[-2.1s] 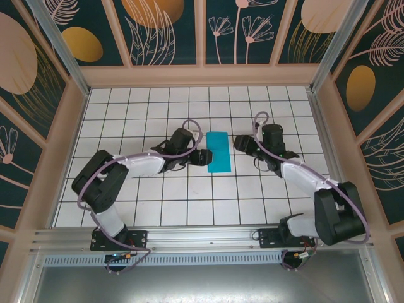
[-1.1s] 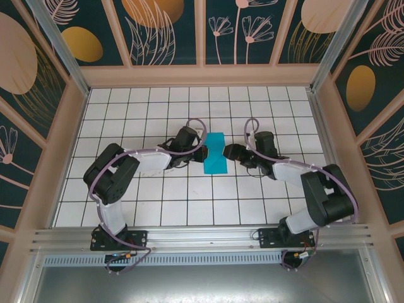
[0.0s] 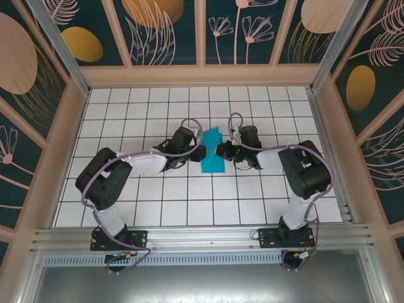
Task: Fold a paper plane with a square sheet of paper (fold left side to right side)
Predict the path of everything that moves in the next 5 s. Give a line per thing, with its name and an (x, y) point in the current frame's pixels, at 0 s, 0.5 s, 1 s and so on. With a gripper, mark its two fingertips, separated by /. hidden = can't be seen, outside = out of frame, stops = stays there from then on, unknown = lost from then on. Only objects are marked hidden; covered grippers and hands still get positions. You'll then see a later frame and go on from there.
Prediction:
blue paper sheet: (213, 151) (223, 119) (206, 112) (204, 113) (203, 116) (197, 131) (186, 154) (192, 155) (202, 152) (206, 150) (205, 150)
robot's left gripper: (198, 150)/(204, 150) (175, 125)/(191, 125) (193, 122)/(200, 128) (198, 123)/(198, 127) (198, 126)/(198, 126) (194, 141)/(195, 142) (182, 162)/(183, 162) (201, 163)/(201, 163) (208, 152)/(217, 154) (194, 137)/(207, 136) (173, 149)/(186, 145)
robot's right gripper: (215, 151)/(215, 151) (228, 123)/(228, 123) (215, 121)/(216, 120) (214, 119)/(214, 119) (215, 121)/(216, 119) (254, 118)/(268, 121) (270, 125)/(287, 132) (269, 129)/(286, 136) (266, 133)/(284, 139) (239, 141)/(251, 145) (213, 132)/(226, 137)

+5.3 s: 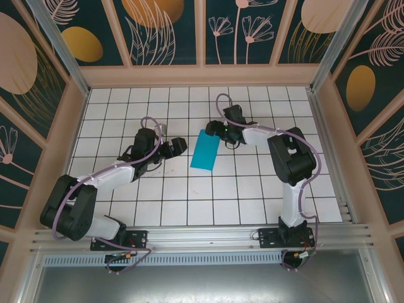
robot's left gripper: (173, 148)/(186, 143) (172, 147)/(185, 142) (180, 152)/(190, 148) (183, 158)/(193, 153) (189, 159)/(197, 155) (194, 160)/(200, 156) (198, 159)/(198, 158) (198, 155)/(199, 155) (199, 156)/(199, 156) (199, 157)/(200, 156) (186, 147)/(190, 144)
robot's right gripper: (209, 131)/(223, 136) (198, 131)/(213, 135) (205, 130)/(213, 131) (205, 136)/(212, 137) (207, 136)/(212, 137) (207, 137)/(212, 137) (209, 137)/(221, 137) (199, 172)/(214, 161) (197, 172)/(208, 160) (201, 163)/(201, 162) (201, 169)/(201, 168)

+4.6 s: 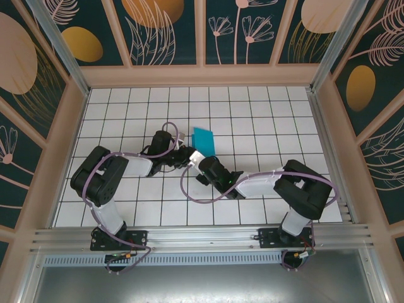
robot's left gripper: (198, 158)/(200, 156) (187, 142)/(191, 140) (200, 140)/(202, 139) (202, 144)/(204, 144) (202, 144)/(204, 144) (203, 144)/(204, 144) (203, 144)/(204, 144) (203, 144)/(204, 144) (203, 144)/(205, 144) (199, 135)/(203, 134) (190, 141)/(192, 141)
robot's right gripper: (201, 164)/(201, 163) (201, 169)/(201, 169) (198, 167)/(199, 167) (201, 166)/(201, 165) (204, 161)/(205, 161) stops

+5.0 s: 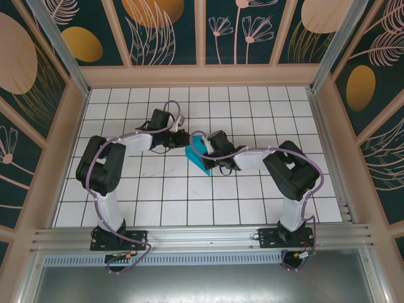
robot's left gripper: (190, 142)/(192, 141) (200, 152)/(201, 152) (196, 160)/(198, 160) (196, 160)/(198, 160) (196, 160)/(197, 160) (196, 160)/(197, 160) (196, 160)/(197, 160) (196, 160)/(197, 160) (193, 159)/(195, 159) (201, 162)/(201, 162) (201, 165)/(201, 165)
robot's right gripper: (205, 159)/(205, 159) (204, 159)/(205, 159) (204, 159)/(204, 159) (204, 153)/(210, 151) (202, 161)/(204, 161) (202, 170)/(203, 170) (203, 170)/(204, 170) stops

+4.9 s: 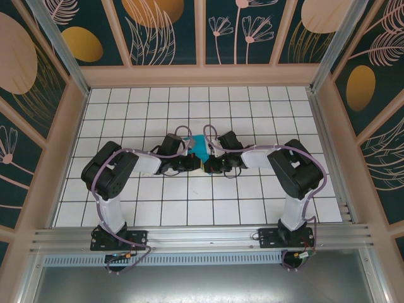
robot's left gripper: (201, 165)/(202, 165) (201, 165)/(201, 165) (192, 158)/(193, 158) (183, 152)/(184, 152) (191, 146)/(192, 146) (198, 157)/(198, 157) (197, 158)/(198, 158) (197, 158)/(198, 158) (197, 158)/(198, 158) (197, 157)/(198, 157) (196, 146)/(202, 146)
robot's right gripper: (205, 170)/(205, 170) (205, 171)/(205, 171) (205, 171)/(205, 171) (205, 171)/(205, 171) (205, 170)/(205, 170) (205, 170)/(205, 170) (209, 170)/(209, 170) (203, 168)/(203, 168) (206, 171)/(206, 171) (211, 174)/(212, 174) (214, 160)/(219, 160)

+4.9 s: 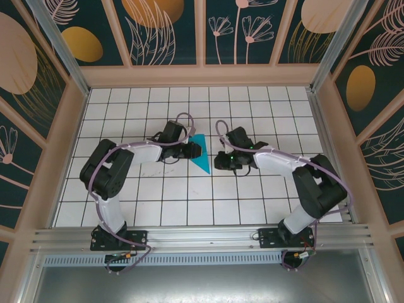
robot's left gripper: (196, 152)/(201, 152) (179, 145)/(188, 143) (184, 156)/(192, 152) (188, 155)/(193, 152) (191, 150)/(194, 149) (191, 149)/(195, 147) (191, 148)/(195, 145) (186, 143)/(192, 139) (175, 141)/(183, 136) (182, 151)/(187, 148) (188, 154)/(193, 151)
robot's right gripper: (216, 165)/(218, 165) (206, 155)/(214, 154) (207, 155)/(213, 154) (209, 154)/(214, 154) (200, 155)/(208, 153) (198, 162)/(206, 159) (200, 163)/(206, 160) (202, 163)/(205, 162) (201, 165)/(202, 164) stops

